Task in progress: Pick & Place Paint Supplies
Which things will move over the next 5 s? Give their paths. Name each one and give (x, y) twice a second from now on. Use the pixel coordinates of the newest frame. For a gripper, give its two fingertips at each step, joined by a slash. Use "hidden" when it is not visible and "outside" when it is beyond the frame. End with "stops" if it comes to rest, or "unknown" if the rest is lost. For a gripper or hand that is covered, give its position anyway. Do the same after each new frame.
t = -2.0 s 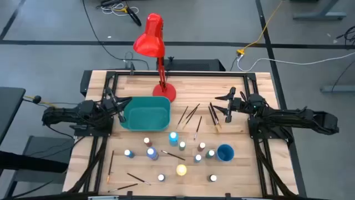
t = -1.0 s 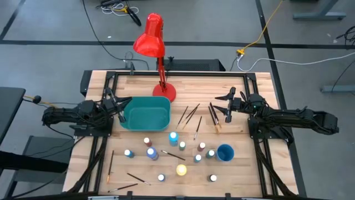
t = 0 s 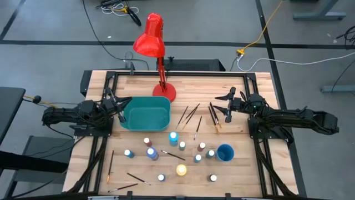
robot's left gripper: (132, 97)/(133, 98) (132, 97)/(133, 98) (132, 97)/(133, 98) (134, 103)/(134, 104) (132, 105)/(132, 108) (137, 105)/(136, 111) (147, 115)/(145, 121) (157, 134)/(156, 141) (159, 149)/(157, 157) (156, 146)/(154, 158) (156, 146)/(155, 157)
robot's right gripper: (213, 105)/(214, 98) (213, 105)/(214, 98) (213, 105)/(214, 98) (213, 105)/(214, 98) (214, 99)/(216, 92) (214, 100)/(216, 93) (220, 87)/(224, 82) (219, 90)/(222, 85) (217, 104)/(216, 96) (216, 108)/(215, 99) (216, 108)/(215, 99)

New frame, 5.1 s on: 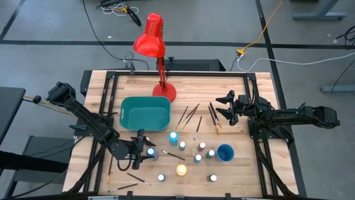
periwinkle paint bottle: (153, 154) (151, 147) (148, 141) (146, 134) (159, 121) (156, 115) stops
robot's left gripper: (156, 146)/(155, 157) (156, 148)/(155, 153) (157, 147)/(155, 153) (147, 122)/(147, 126) (145, 111)/(146, 112) (150, 111)/(151, 118) (156, 109)/(159, 116) (160, 111)/(163, 118) (161, 112)/(164, 118) (162, 111)/(164, 114) (161, 110)/(162, 113)

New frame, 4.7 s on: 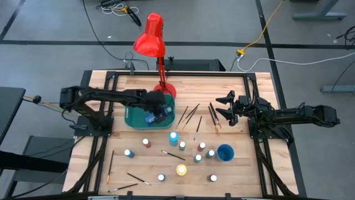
periwinkle paint bottle: (158, 116) (159, 117) (159, 117) (160, 118) (160, 115) (161, 112) (160, 106) (160, 100) (163, 100) stops
robot's left gripper: (162, 109)/(163, 111) (156, 113)/(158, 118) (155, 114)/(159, 119) (156, 114)/(160, 121) (152, 113)/(156, 121) (154, 114)/(157, 119) (155, 109)/(158, 114) (157, 99)/(160, 105) (161, 101)/(163, 108) (163, 100)/(164, 107) (164, 99)/(166, 106)
robot's right gripper: (215, 109)/(215, 100) (215, 109)/(215, 100) (215, 109)/(215, 100) (215, 109)/(214, 100) (215, 109)/(214, 100) (215, 109)/(214, 100) (216, 108)/(216, 98) (207, 101)/(208, 92) (169, 99)/(170, 90) (167, 96)/(168, 91) (168, 96)/(168, 91)

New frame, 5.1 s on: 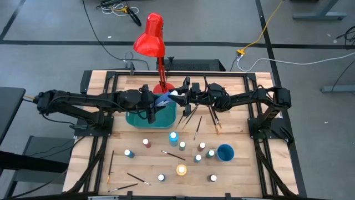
robot's left gripper: (164, 99)/(166, 106) (160, 97)/(164, 107) (158, 96)/(162, 107) (158, 97)/(162, 107) (158, 97)/(162, 107) (160, 102)/(162, 112) (160, 103)/(162, 114) (161, 112)/(161, 123) (165, 119)/(166, 130) (170, 124)/(169, 135) (177, 128)/(176, 140)
robot's right gripper: (168, 96)/(168, 92) (166, 101)/(167, 97) (161, 103)/(162, 99) (159, 99)/(161, 96) (159, 101)/(161, 96) (161, 102)/(163, 94) (171, 105)/(173, 96) (181, 117)/(182, 107) (185, 120)/(186, 110) (187, 125)/(186, 115) (187, 123)/(186, 113)

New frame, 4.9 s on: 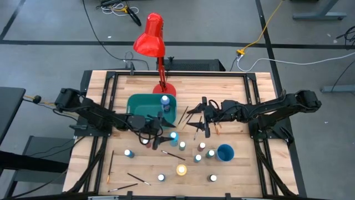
turquoise paint bottle: (174, 139) (174, 139) (174, 139) (175, 141) (166, 132) (158, 120) (154, 109) stops
robot's left gripper: (176, 127)/(175, 139) (177, 130)/(176, 141) (177, 132)/(176, 138) (178, 134)/(177, 139) (173, 129)/(173, 134) (156, 107)/(158, 112) (157, 101)/(160, 105) (156, 98)/(159, 101) (154, 96)/(159, 100) (155, 96)/(159, 101) (160, 95)/(166, 102)
robot's right gripper: (187, 123)/(186, 113) (187, 123)/(186, 113) (187, 123)/(186, 113) (187, 123)/(186, 113) (187, 123)/(186, 112) (187, 122)/(186, 112) (187, 122)/(186, 112) (187, 122)/(186, 111) (187, 122)/(186, 111) (186, 113)/(188, 103) (186, 121)/(186, 111)

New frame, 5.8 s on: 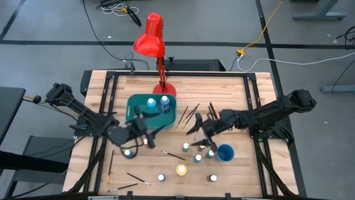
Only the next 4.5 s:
yellow paint bottle: (181, 170) (181, 170) (181, 170) (180, 171) (180, 172) (180, 171) (177, 164) (167, 145) (161, 125) (165, 111)
robot's left gripper: (161, 114)/(166, 125) (146, 126)/(152, 138) (147, 131)/(151, 143) (147, 131)/(151, 143) (148, 132)/(151, 144) (148, 132)/(151, 144) (148, 132)/(151, 144) (148, 134)/(152, 146) (148, 134)/(152, 146) (153, 133)/(157, 145)
robot's right gripper: (190, 147)/(186, 136) (187, 178)/(180, 168) (182, 179)/(177, 168) (180, 175)/(176, 164) (180, 176)/(175, 165) (179, 176)/(174, 165) (176, 170)/(174, 165) (162, 145)/(161, 140) (158, 123)/(158, 117) (162, 109)/(163, 104)

